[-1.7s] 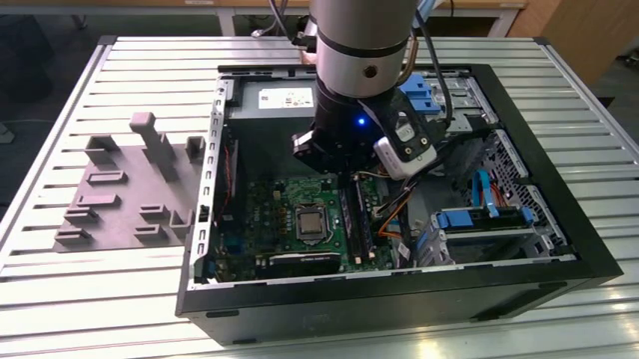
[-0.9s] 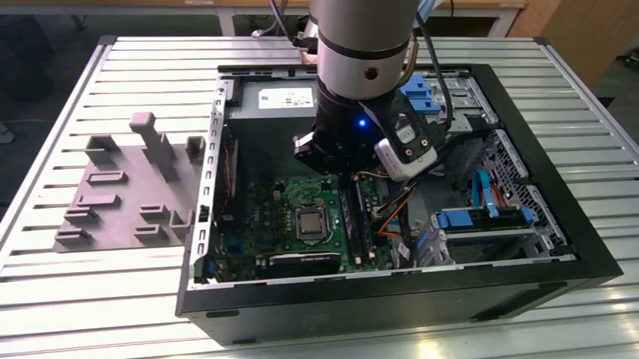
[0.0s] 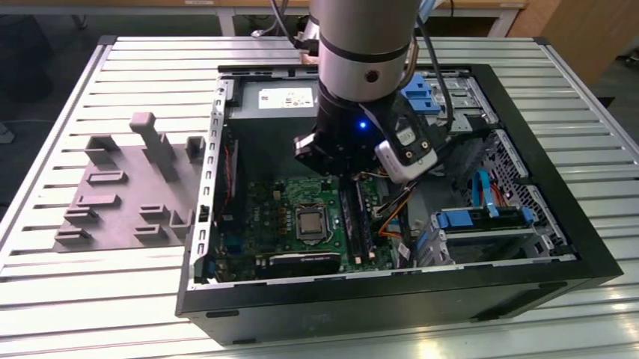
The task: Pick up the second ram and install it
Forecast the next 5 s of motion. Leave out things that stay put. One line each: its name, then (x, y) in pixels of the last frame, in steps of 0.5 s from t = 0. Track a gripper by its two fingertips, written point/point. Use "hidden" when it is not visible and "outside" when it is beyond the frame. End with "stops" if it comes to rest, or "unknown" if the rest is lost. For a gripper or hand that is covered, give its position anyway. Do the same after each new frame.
blue RAM stick: (346, 196) (347, 198) (347, 200) (347, 202) (347, 203) (348, 205) (349, 207) stops
gripper: (344, 190)/(343, 190) (345, 191)/(344, 191) (346, 193)/(345, 193) (346, 195)/(346, 195) (347, 197)/(346, 197) (347, 199)/(346, 199) stops

